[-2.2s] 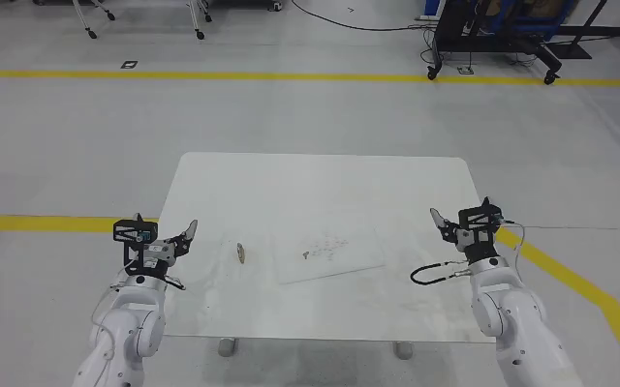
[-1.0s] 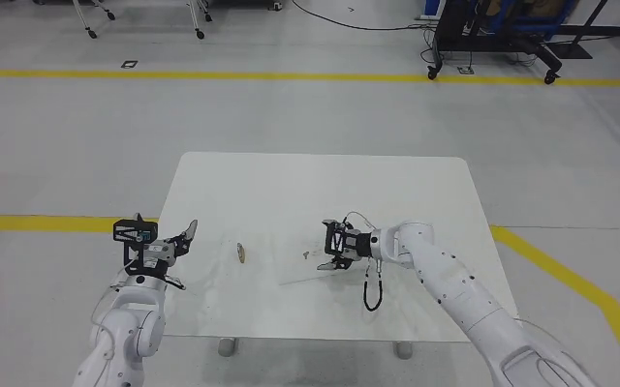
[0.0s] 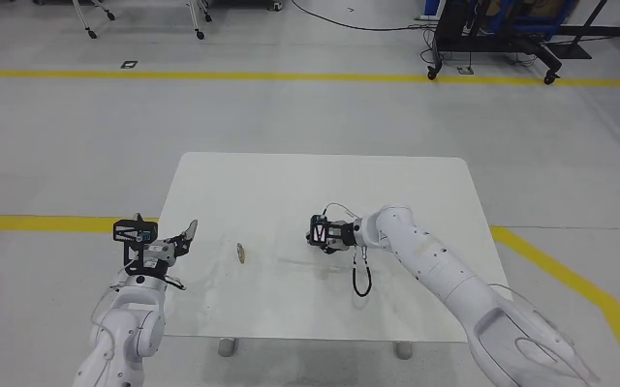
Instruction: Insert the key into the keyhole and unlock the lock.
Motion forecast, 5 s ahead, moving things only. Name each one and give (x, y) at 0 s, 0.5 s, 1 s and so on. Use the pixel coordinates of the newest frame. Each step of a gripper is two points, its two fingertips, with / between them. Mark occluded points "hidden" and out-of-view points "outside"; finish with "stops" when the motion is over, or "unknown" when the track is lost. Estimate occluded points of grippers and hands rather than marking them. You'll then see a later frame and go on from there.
small metal key: hidden (309, 239) (309, 239) (309, 239) (308, 240) (303, 243) (307, 241) (313, 236) (317, 234) (318, 230) (314, 222)
robot's left gripper: (140, 216)/(202, 223) (140, 216)/(202, 223) (140, 216)/(202, 223) (140, 216)/(202, 223) (140, 215)/(202, 223) (196, 185)/(252, 212) (259, 177)/(295, 219) (276, 184)/(304, 225) (273, 189)/(298, 229) (237, 154)/(280, 186) (207, 158)/(256, 185)
robot's right gripper: (307, 241)/(307, 240) (307, 238)/(307, 238) (307, 238)/(307, 238) (307, 238)/(307, 238) (307, 238)/(307, 238) (299, 246)/(299, 245) (306, 239)/(306, 239) (311, 236)/(311, 236) (315, 233)/(315, 233) (317, 232)/(317, 232) (315, 217)/(315, 217)

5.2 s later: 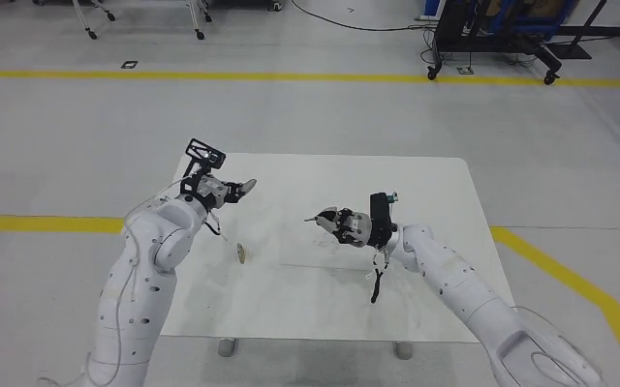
small metal key: (313, 219) (293, 217) (295, 201) (303, 197) (300, 196) (296, 195) (295, 197) (297, 204) stops
robot's left gripper: (211, 159)/(259, 185) (268, 172)/(256, 165) (287, 184)/(294, 192) (299, 192)/(303, 197) (299, 194)/(302, 198) (297, 194)/(297, 194) (292, 188)/(292, 188) (294, 204)/(294, 204) stops
robot's right gripper: (315, 217)/(315, 217) (297, 213)/(297, 213) (301, 198)/(301, 197) (306, 194)/(306, 193) (305, 192)/(305, 192) (300, 193)/(300, 193) (304, 209)/(306, 185) (307, 231)/(310, 202) (301, 225)/(302, 209) (297, 220)/(298, 210) (297, 211)/(297, 210)

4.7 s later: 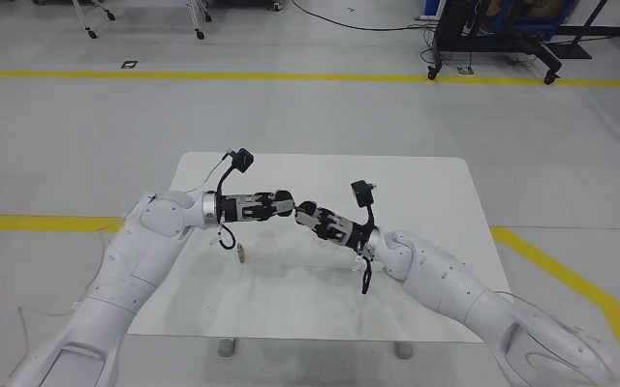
small metal key: (294, 208) (298, 208) (311, 204) (324, 199) (324, 199) (324, 199) (324, 199) (324, 199) (324, 199) (324, 192) (326, 173)
brass padlock: (241, 253) (241, 253) (241, 253) (241, 253) hidden hidden hidden (244, 249) (257, 225) (278, 198) (302, 196)
robot's left gripper: (296, 205)/(296, 205) (294, 204)/(294, 205) (271, 187)/(282, 201) (221, 226)/(266, 245) (224, 245)/(258, 256) (228, 250)/(248, 257) (245, 247)/(246, 247) (242, 252)/(242, 252) (256, 215)/(257, 215) (267, 195)/(267, 195) (305, 189)/(305, 189)
robot's right gripper: (296, 215)/(296, 209) (300, 208)/(300, 208) (315, 203)/(315, 203) (325, 200)/(325, 200) (325, 200)/(325, 200) (325, 200)/(325, 200) (325, 200)/(325, 200) (325, 200)/(325, 200) (325, 200)/(325, 200) (323, 200)/(324, 200) (328, 175)/(328, 175)

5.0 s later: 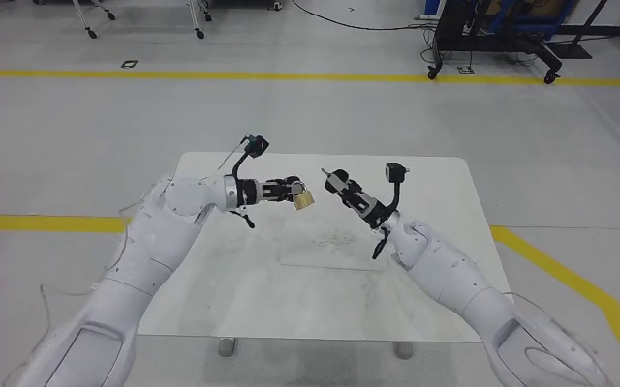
small metal key: (326, 173) (321, 171) (319, 185) (317, 200) (305, 198) (299, 189) (297, 187) stops
brass padlock: (302, 196) (300, 188) (300, 193) (296, 182) (289, 173) (288, 174) (286, 172) (287, 172) (288, 172) stops
robot's left gripper: (305, 189)/(305, 189) (303, 174)/(303, 174) (311, 195)/(312, 194) (308, 181)/(308, 181) (292, 166)/(292, 165) (293, 168)/(293, 168) (287, 162)/(287, 162) (290, 165)/(290, 164) stops
robot's right gripper: (328, 175)/(328, 175) (324, 169)/(324, 169) (324, 191)/(324, 191) (322, 201)/(322, 201) (307, 196)/(307, 197) (302, 189)/(302, 189) (298, 188)/(298, 189) (299, 184)/(299, 184) (299, 182)/(299, 182) (300, 181)/(300, 181) (303, 175)/(303, 178)

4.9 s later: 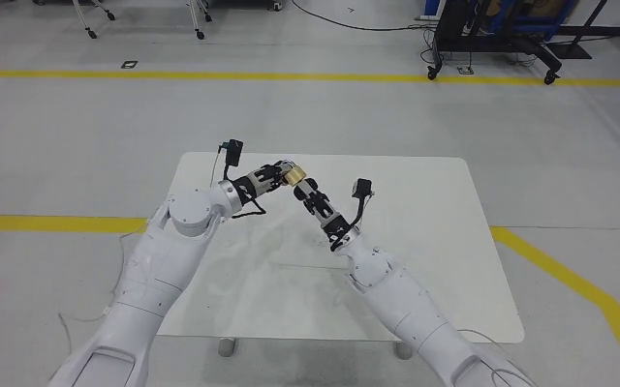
small metal key: (299, 183) (296, 187) (293, 192) (292, 192) (293, 190) (293, 188) (296, 187) (299, 186) (303, 185) (294, 188) (290, 199)
brass padlock: (293, 173) (291, 178) (289, 183) (289, 183) (290, 181) (291, 179) (292, 178) (295, 177) (297, 177) (290, 175) (290, 186)
robot's left gripper: (295, 168)/(295, 168) (291, 165)/(291, 165) (299, 183)/(299, 183) (298, 185)/(298, 185) (300, 187)/(300, 187) (297, 172)/(297, 172) (302, 178)/(301, 177) (303, 179)/(303, 178) (304, 174)/(304, 173) (294, 163)/(294, 163) (296, 175)/(297, 175)
robot's right gripper: (300, 179)/(300, 179) (307, 176)/(306, 187) (315, 184)/(303, 199) (303, 198)/(303, 198) (299, 185)/(299, 185) (303, 193)/(291, 205) (302, 187)/(290, 201) (294, 191)/(293, 192) (302, 185)/(302, 185) (309, 177)/(299, 187) (357, 155)/(327, 173)

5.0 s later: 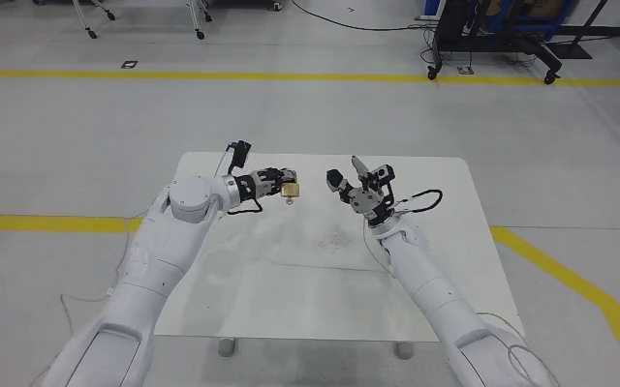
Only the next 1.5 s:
small metal key: (290, 199) (313, 236) stops
brass padlock: (290, 186) (305, 225) stops
robot's left gripper: (296, 175)/(297, 175) (305, 218)/(305, 218) (302, 222)/(310, 221) (284, 201)/(322, 191)
robot's right gripper: (357, 155)/(327, 173) (414, 151)/(363, 167) stops

